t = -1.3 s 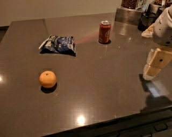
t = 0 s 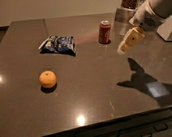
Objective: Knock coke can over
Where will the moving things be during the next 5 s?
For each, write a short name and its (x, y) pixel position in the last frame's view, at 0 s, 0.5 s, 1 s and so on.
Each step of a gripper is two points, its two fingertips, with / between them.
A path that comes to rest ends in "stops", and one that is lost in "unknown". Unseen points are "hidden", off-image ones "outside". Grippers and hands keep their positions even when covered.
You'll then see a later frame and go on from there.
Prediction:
red coke can: (105, 32) (105, 32) (105, 32) (105, 32) (105, 32) (105, 32) (102, 33) (103, 32) (106, 33) (109, 37) (111, 42)
robot gripper: (120, 52)/(130, 22) (112, 42)/(125, 19) (107, 36)/(122, 18) (104, 35)/(119, 18) (100, 34)/(115, 20) (97, 33)/(109, 22) (96, 32)/(101, 26) (98, 30)/(102, 25) (100, 33)/(104, 27) (103, 37)/(107, 31) (105, 43)/(108, 36)

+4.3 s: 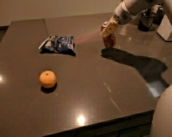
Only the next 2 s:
red coke can: (108, 35) (110, 40) (111, 45) (109, 50) (105, 54)
robot gripper: (103, 35)/(106, 29) (105, 41)/(108, 34) (106, 48)/(108, 40) (106, 55)/(106, 45) (106, 62)/(104, 45)

